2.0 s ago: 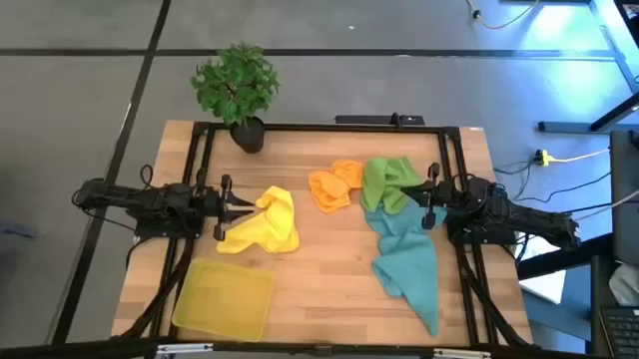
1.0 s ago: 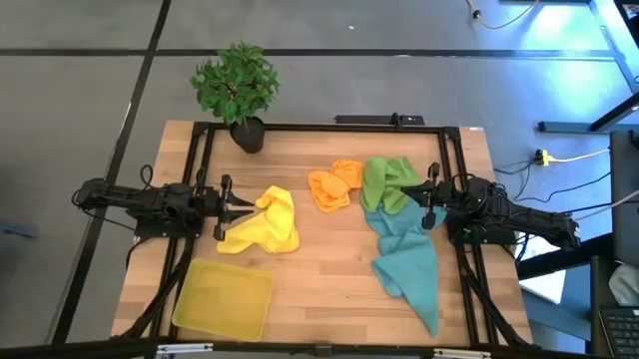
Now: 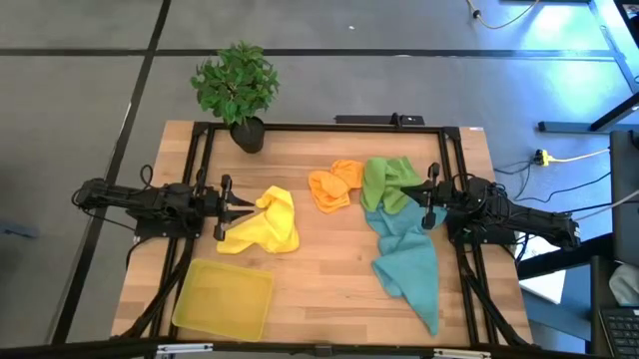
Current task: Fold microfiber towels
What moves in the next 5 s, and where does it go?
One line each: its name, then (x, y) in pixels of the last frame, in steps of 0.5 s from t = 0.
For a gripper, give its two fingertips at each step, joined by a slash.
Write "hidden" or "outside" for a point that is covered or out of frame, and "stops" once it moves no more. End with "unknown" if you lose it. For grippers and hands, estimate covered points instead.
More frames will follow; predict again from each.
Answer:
robot's right gripper: (401, 190)/(401, 189) (401, 190)/(401, 189) (401, 190)/(401, 189) (401, 190)/(401, 189) (401, 190)/(401, 189) (404, 187)/(404, 187) (423, 188)/(422, 187) (414, 187)/(413, 181) (400, 205)/(397, 193) (389, 237)/(384, 224) (359, 267)/(355, 253)

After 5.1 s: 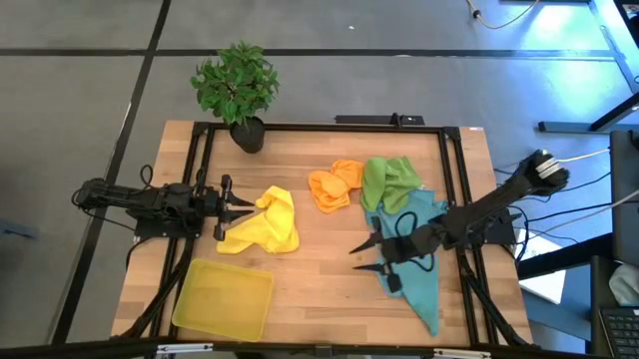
yellow microfiber towel: (267, 224) (267, 224) (267, 224) (267, 224) (267, 224) (267, 225) (268, 226) (268, 228) (279, 229) (295, 229) (299, 228)
robot's right gripper: (351, 268)/(348, 253) (328, 275)/(324, 261) (300, 287)/(296, 273) (284, 253)/(283, 241) (284, 249)/(283, 237) (286, 251)/(284, 239) (275, 251)/(273, 243) (276, 242)/(276, 242) (296, 220)/(296, 220) (322, 216)/(322, 216) (321, 203)/(321, 203)

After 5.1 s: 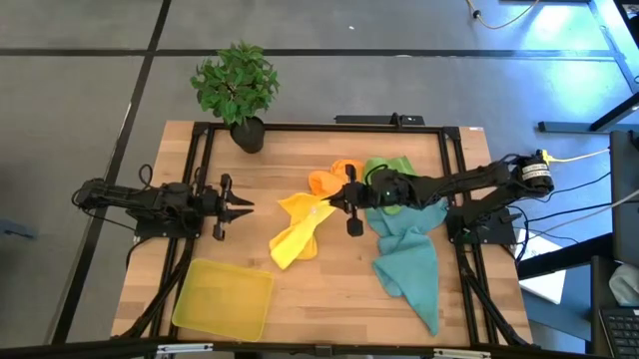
yellow microfiber towel: (300, 227) (303, 224) (309, 218) (313, 212) (313, 212) (313, 214) (313, 215) (313, 215) (313, 215) (315, 210) (315, 195)
robot's left gripper: (254, 205)/(254, 210) (253, 203)/(252, 208) (262, 207)/(262, 212) (293, 231)/(292, 243) (307, 232)/(311, 244) (301, 236)/(306, 247) (311, 241)/(315, 252) (310, 241)/(314, 251) (312, 246)/(313, 246) (300, 227)/(300, 227) (283, 193)/(283, 193)
robot's right gripper: (322, 200)/(322, 200) (323, 194)/(323, 193) (327, 190)/(327, 189) (329, 179)/(329, 179) (329, 181)/(329, 181) (329, 185)/(329, 184) (329, 185)/(329, 185) (330, 187)/(330, 186) (330, 187)/(330, 187) (340, 180)/(340, 180) (356, 165)/(356, 165)

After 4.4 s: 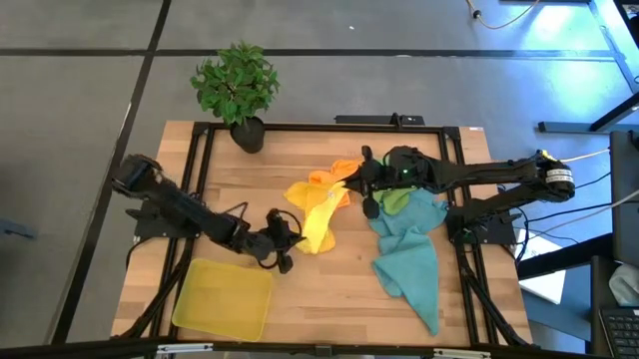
yellow microfiber towel: (315, 213) (315, 198) (316, 182) (317, 175) (321, 200) (326, 226) (326, 240) (329, 243) (329, 239) stops
robot's left gripper: (304, 235)/(304, 235) (288, 200)/(288, 200) (269, 164)/(269, 164) (260, 152)/(260, 152) (273, 195)/(273, 195) (275, 239)/(275, 239) (285, 275)/(285, 275) (287, 248)/(287, 248) (286, 225)/(286, 225) (280, 222)/(280, 222) (283, 217)/(283, 218)
robot's right gripper: (337, 183)/(337, 183) (352, 170)/(352, 170) (362, 141)/(362, 140) (363, 142)/(363, 142) (363, 189)/(363, 189) (363, 241)/(363, 241) (375, 266)/(375, 265) (372, 236)/(372, 236) (370, 223)/(370, 223) (365, 225)/(365, 225) (365, 221)/(365, 220)

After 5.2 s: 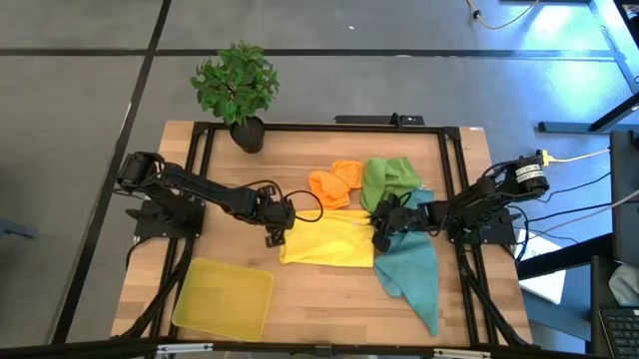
robot's left gripper: (281, 214)/(282, 219) (285, 226)/(286, 232) (294, 240)/(294, 247) (294, 253)/(294, 260) (287, 248)/(288, 254) (288, 243)/(289, 250) (278, 243)/(279, 249) (282, 246)/(283, 252) (279, 250)/(280, 256) (285, 225)/(286, 231) (285, 218)/(286, 224)
robot's right gripper: (364, 221)/(365, 219) (357, 219)/(359, 214) (357, 219)/(359, 213) (361, 202)/(367, 193) (361, 207)/(367, 197) (356, 216)/(358, 205) (352, 247)/(351, 237) (341, 257)/(340, 247) (339, 263)/(337, 253) (341, 276)/(338, 266) (329, 276)/(327, 266)

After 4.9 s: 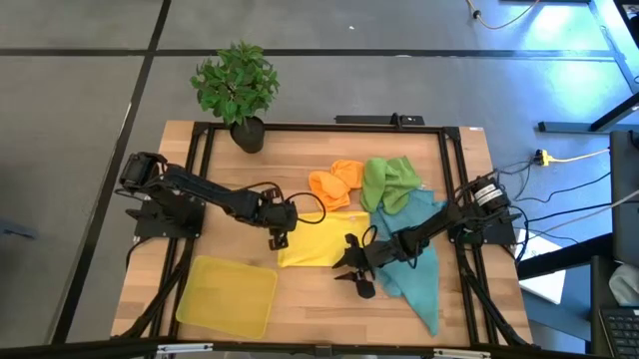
yellow microfiber towel: (324, 238) (325, 243) (325, 248) stops
robot's left gripper: (285, 218)/(286, 224) (284, 216)/(285, 222) (282, 204)/(283, 210) (276, 205)/(278, 210) (302, 224)/(303, 230) (306, 246)/(307, 252) (306, 251)/(307, 258) (310, 257)/(311, 263) (299, 269)/(299, 276) (282, 261)/(283, 267) (305, 259)/(305, 265)
robot's right gripper: (334, 279)/(332, 268) (323, 270)/(322, 261) (330, 283)/(329, 278) (330, 285)/(328, 277) (334, 262)/(334, 251) (339, 240)/(339, 233) (346, 218)/(346, 216) (345, 217)/(345, 216) (349, 238)/(349, 236) (349, 237)/(349, 235) (352, 231)/(352, 230)

